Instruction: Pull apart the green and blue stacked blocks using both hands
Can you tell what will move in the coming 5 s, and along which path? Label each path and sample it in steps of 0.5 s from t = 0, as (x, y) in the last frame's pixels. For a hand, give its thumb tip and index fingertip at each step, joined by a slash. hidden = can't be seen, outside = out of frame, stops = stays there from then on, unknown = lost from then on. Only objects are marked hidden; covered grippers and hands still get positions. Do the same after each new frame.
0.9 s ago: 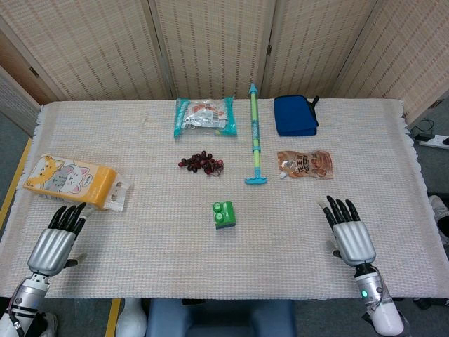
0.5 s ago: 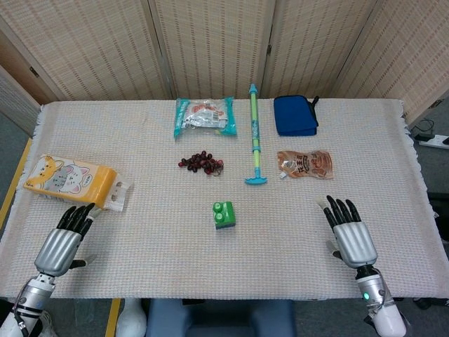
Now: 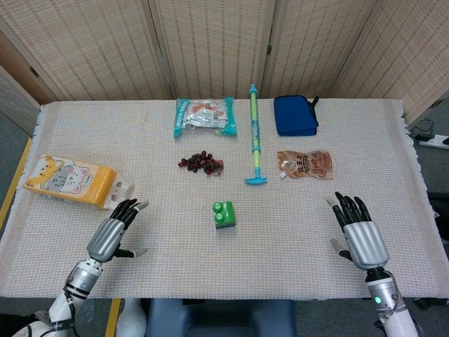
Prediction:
green toy block: (224, 213) (224, 213) (224, 213) (224, 213) (224, 213) (223, 211) (220, 210) (203, 203) (204, 203) (208, 200) (207, 198)
blue toy block: (224, 218) (224, 218) (224, 218) (224, 218) (224, 218) (224, 216) (222, 215) (208, 209) (210, 208) (214, 206) (214, 203)
left robot hand: (147, 250)/(149, 202) (177, 242)/(178, 196) (208, 237)/(206, 192) (220, 230)/(216, 187) (224, 229)/(222, 188) (228, 223)/(224, 186) (225, 222)/(221, 194) (209, 215)/(204, 188) (210, 215)/(205, 187) (214, 212)/(209, 185) (213, 210)/(208, 183)
right robot hand: (332, 239)/(324, 195) (337, 234)/(335, 192) (346, 230)/(347, 186) (356, 226)/(359, 179) (371, 223)/(378, 174) (370, 223)/(377, 176) (367, 224)/(373, 176) (330, 236)/(326, 192) (286, 229)/(282, 187) (245, 225)/(240, 186) (223, 221)/(218, 184)

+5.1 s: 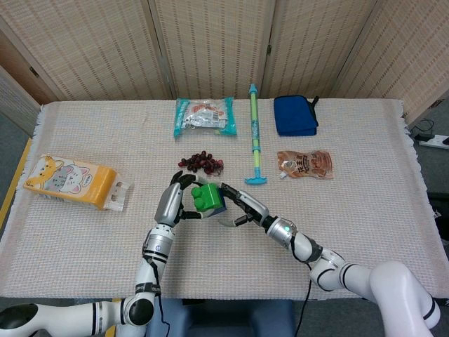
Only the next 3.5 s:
green toy block: (207, 197) (206, 198) (203, 197) (204, 194) (196, 196) (187, 207) (185, 215) (193, 220)
blue toy block: (214, 203) (212, 204) (213, 204) (217, 205) (229, 203) (263, 207) (277, 214) (270, 212)
left robot hand: (213, 210)/(208, 183) (212, 210)/(206, 183) (210, 209)/(204, 182) (210, 206)/(206, 178) (201, 210)/(197, 182) (191, 220)/(189, 193) (188, 227)/(186, 201) (191, 232)/(187, 191)
right robot hand: (218, 220)/(214, 184) (214, 217)/(208, 182) (213, 214)/(213, 185) (218, 216)/(218, 188) (231, 216)/(229, 188) (264, 221)/(260, 193) (279, 227)/(273, 201) (282, 227)/(271, 192)

